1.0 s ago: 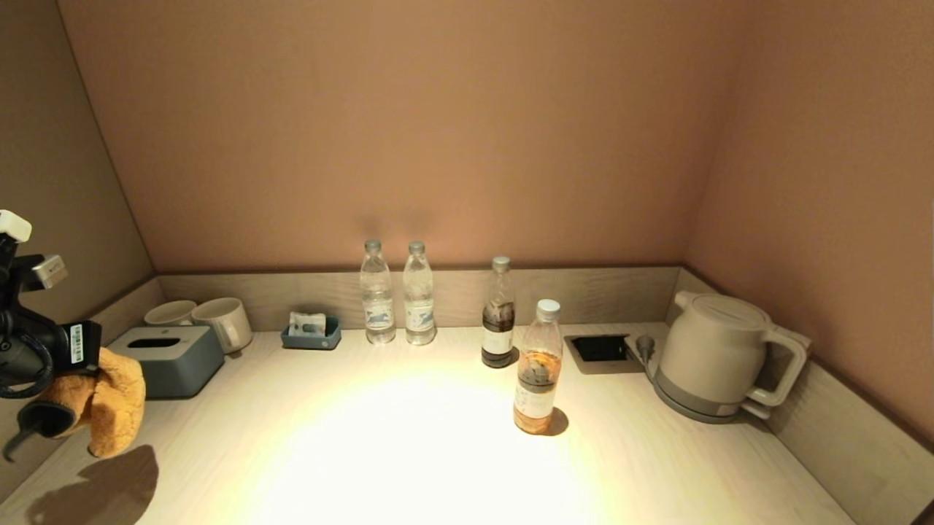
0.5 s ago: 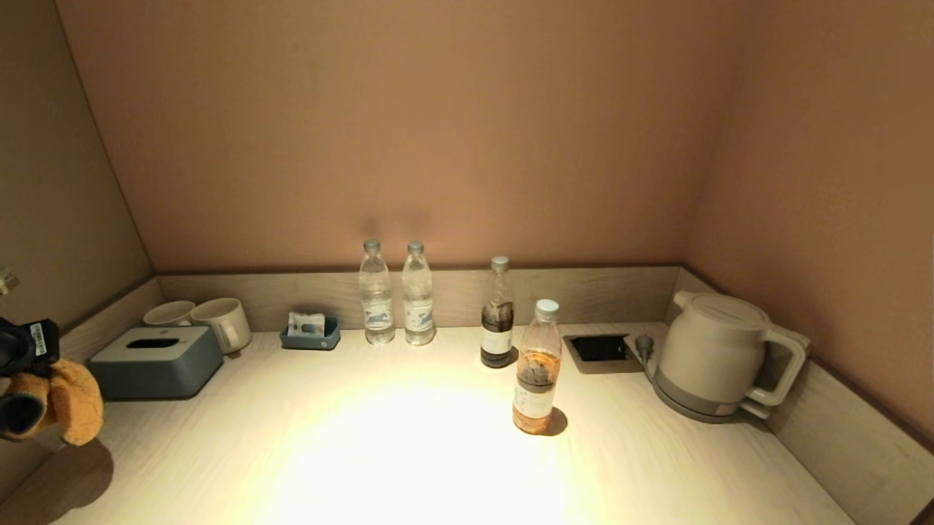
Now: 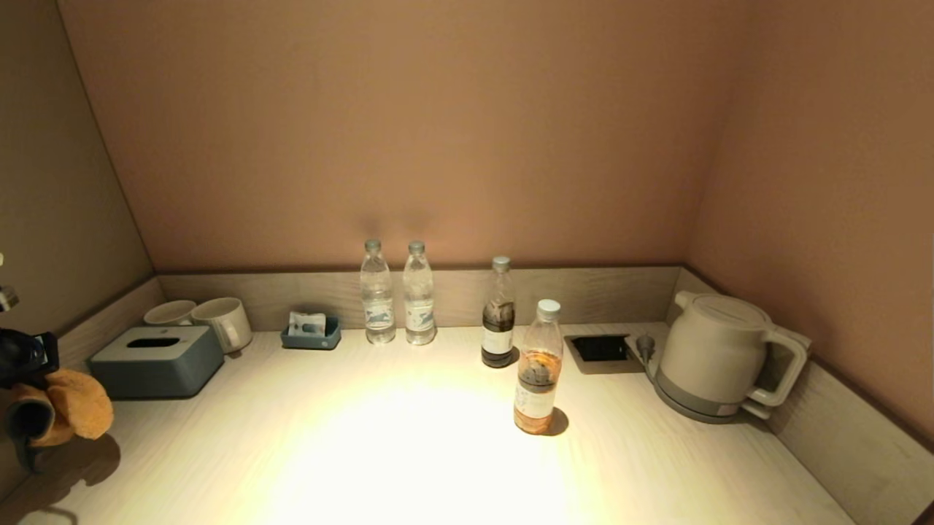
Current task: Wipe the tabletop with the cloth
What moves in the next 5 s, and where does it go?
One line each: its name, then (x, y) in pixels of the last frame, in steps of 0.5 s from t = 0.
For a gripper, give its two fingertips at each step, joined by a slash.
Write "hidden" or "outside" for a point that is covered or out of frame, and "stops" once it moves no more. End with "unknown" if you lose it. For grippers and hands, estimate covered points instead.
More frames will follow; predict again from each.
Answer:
orange cloth: (61, 410) (72, 417) (80, 437) (83, 448) stops
left gripper: (41, 391)/(51, 385) (53, 398)/(66, 393) (33, 407)/(74, 392) outside outside outside outside outside outside outside outside

